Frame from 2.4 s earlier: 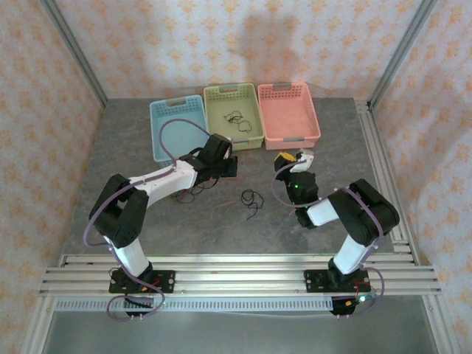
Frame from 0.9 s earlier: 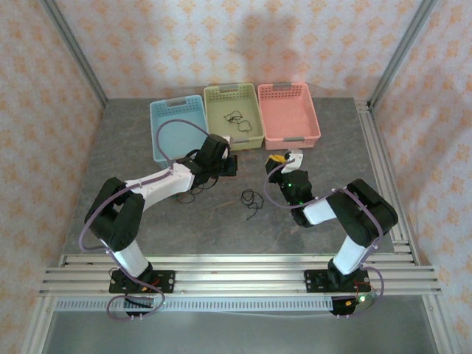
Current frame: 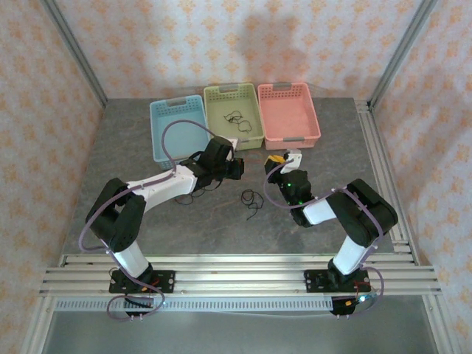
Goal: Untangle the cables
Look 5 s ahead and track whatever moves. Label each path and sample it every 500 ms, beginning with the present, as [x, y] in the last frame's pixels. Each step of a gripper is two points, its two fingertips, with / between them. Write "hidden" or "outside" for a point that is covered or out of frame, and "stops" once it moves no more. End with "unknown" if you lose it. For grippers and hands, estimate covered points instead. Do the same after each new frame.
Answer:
robot's left gripper: [242, 166]/[242, 166] [240, 164]/[240, 164] [240, 164]/[240, 164] [228, 158]/[228, 158] [236, 163]/[236, 163] [243, 165]/[243, 165] [246, 166]/[246, 166] [247, 167]/[247, 167] [247, 165]/[249, 166] [235, 163]/[250, 166] [216, 157]/[240, 161]
robot's right gripper: [269, 157]/[274, 157] [269, 157]/[274, 157] [264, 158]/[268, 157] [243, 163]/[249, 160] [248, 163]/[257, 159] [259, 155]/[269, 153] [257, 157]/[267, 156] [260, 156]/[260, 156] [269, 156]/[269, 156] stops

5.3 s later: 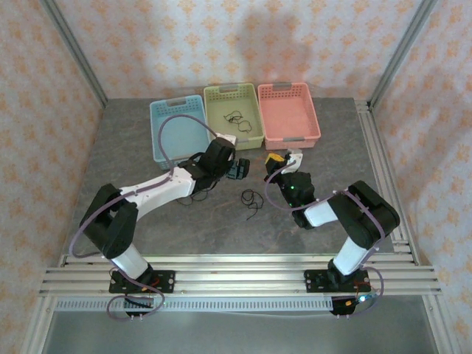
red cable: [237, 168] [240, 170] [242, 171] [244, 172] [249, 170] [253, 170] stops
black cable: [192, 192] [192, 192] [192, 192] [198, 193] [205, 194] [209, 193] [216, 190] stops
green cable: hidden hidden [187, 190] [194, 189] [203, 188] [207, 188] [212, 186] stops
orange cable: hidden hidden [184, 192] [192, 190] [202, 188] [206, 187] [210, 184] stops
robot's left gripper: [222, 159]/[244, 163] [234, 164]/[255, 170] [238, 168]/[255, 174] [239, 171]/[254, 176] [248, 175]/[251, 176] [243, 173]/[245, 174] [230, 175]/[236, 177] [235, 165]/[248, 169] [223, 165]/[238, 171] [223, 171]/[237, 176] [234, 161]/[252, 168]
robot's right gripper: [270, 155]/[270, 155] [273, 155]/[273, 155] [279, 154]/[279, 154] [285, 152]/[285, 153] [297, 153]/[297, 153] [302, 154]/[302, 154] [305, 152]/[305, 152] [304, 153]/[304, 153] stops

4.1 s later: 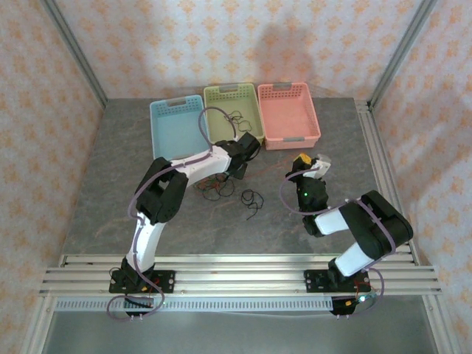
red cable: [255, 169] [256, 169] [256, 169] [257, 167] [257, 165] [257, 162] [259, 159] [284, 158] [314, 160] [306, 156] [284, 138]
green cable: [211, 184] [212, 185] [213, 186] [213, 186] [210, 185] [208, 185] [203, 184] stops
orange cable: [208, 183] [209, 184] [210, 185] [210, 184] [208, 183] [206, 182] [201, 182] stops
robot's left gripper: [223, 165]/[236, 170] [221, 173]/[236, 178] [240, 162]/[258, 171] [222, 167]/[237, 174] [210, 165]/[224, 170] [202, 167]/[214, 170] [194, 166]/[204, 167] [189, 168]/[199, 169] [190, 168]/[200, 169] stops
robot's right gripper: [302, 154]/[302, 154] [302, 155]/[302, 155] [302, 155]/[302, 155] [301, 155]/[301, 155] [300, 156]/[300, 156] [300, 156]/[300, 156] [306, 152]/[306, 152] [337, 146]/[337, 146] [341, 149]/[341, 149] [331, 133]/[331, 133] [305, 104]/[305, 104]

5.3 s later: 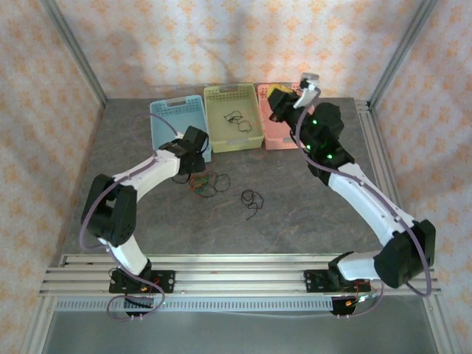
red cable: [271, 119] [232, 108] [204, 99] [188, 120] [189, 132] stops
black cable: [213, 184] [213, 184] [213, 184] [213, 184] [213, 184] [213, 184] [214, 184] [218, 185] [221, 183] [224, 180] [231, 176]
green cable: [201, 184] [201, 184] [201, 184] [201, 184] [201, 184] [201, 184] [203, 185] [208, 186] [214, 184] [217, 181] [215, 179]
orange cable: [201, 181] [201, 181] [201, 181] [201, 181] [201, 181] [201, 181] [203, 181] [207, 181] [212, 177] [216, 173] [216, 171]
robot's left gripper: [186, 165]/[197, 164] [161, 170]/[171, 166] [154, 172]/[164, 167] [150, 174]/[160, 169] [157, 173]/[167, 168] [181, 176]/[190, 171] [197, 178]/[205, 175] [211, 178]/[211, 178] [214, 173]/[214, 173] [218, 173]/[218, 173] [219, 172]/[219, 172]
robot's right gripper: [272, 86]/[272, 86] [232, 63]/[232, 63] [208, 59]/[208, 59] [187, 65]/[189, 65] [194, 110]/[205, 107] [227, 144]/[236, 139] [232, 160]/[239, 157] [231, 162]/[238, 159] [229, 170]/[235, 165] [227, 172]/[233, 168] [232, 169]/[232, 169]

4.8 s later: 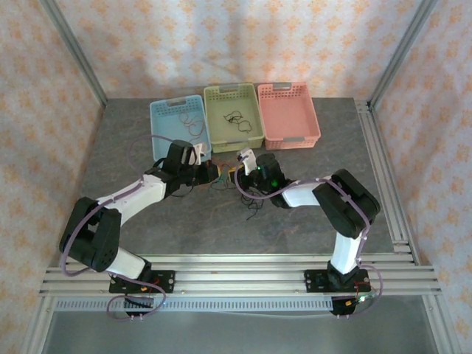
black cable: [226, 180] [238, 170] [247, 161] [249, 161] [296, 157] [316, 136] [255, 87] [236, 100] [236, 107] [237, 115] [237, 118]
green cable: [218, 181] [212, 175] [204, 172] [189, 178] [178, 181] [177, 181] [177, 181] [178, 180] [192, 177] [206, 175] [214, 174]
orange cable: [217, 173] [216, 170] [209, 168] [183, 173] [173, 181] [172, 181] [172, 181] [173, 181] [189, 179] [204, 176] [212, 176]
robot's left gripper: [219, 172]/[219, 172] [215, 172]/[215, 172] [192, 169]/[192, 169] [180, 172]/[180, 172] [171, 175]/[171, 175] [170, 175]/[170, 175] [170, 175]/[170, 175] [172, 176]/[172, 176] [177, 172]/[177, 172] [205, 170]/[205, 170] [213, 171]/[213, 171]
robot's right gripper: [229, 172]/[231, 171] [247, 163]/[247, 163] [277, 155]/[277, 155] [290, 152]/[290, 152] [327, 147]/[327, 147] [330, 125]/[330, 125] [288, 62]/[288, 62] [246, 75]/[249, 76] [250, 122]/[258, 122] [236, 178]/[243, 172] [222, 189]/[229, 181]

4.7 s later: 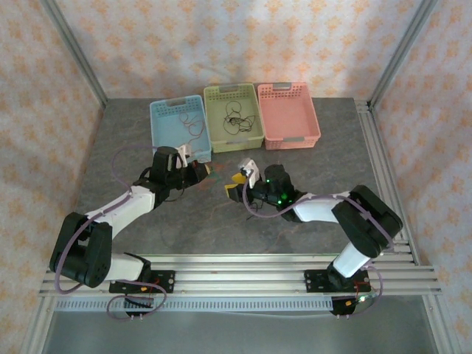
green cable: [212, 174] [215, 175] [219, 175] [216, 176] [210, 177] [210, 176] [215, 171] [221, 168] [229, 168] [248, 184] [236, 187]
orange cable: [210, 176] [213, 176] [216, 176] [209, 177] [199, 178] [199, 177] [210, 173] [221, 171] [234, 172] [249, 181] [238, 187]
robot's left gripper: [208, 170]/[208, 170] [215, 171]/[215, 171] [215, 171]/[215, 171] [193, 165]/[193, 165] [171, 170]/[171, 170] [195, 166]/[195, 166] [205, 162]/[205, 162] [213, 165]/[213, 165] [208, 166]/[209, 165] [194, 172]/[198, 171] [204, 174]/[215, 170]
robot's right gripper: [226, 187]/[233, 179] [221, 186]/[227, 179] [227, 182]/[227, 182] [251, 167]/[251, 167] [287, 161]/[287, 161] [248, 171]/[256, 167] [235, 179]/[244, 171] [236, 179]/[244, 173] [261, 165]/[262, 165] [279, 159]/[280, 159] [266, 160]/[267, 160]

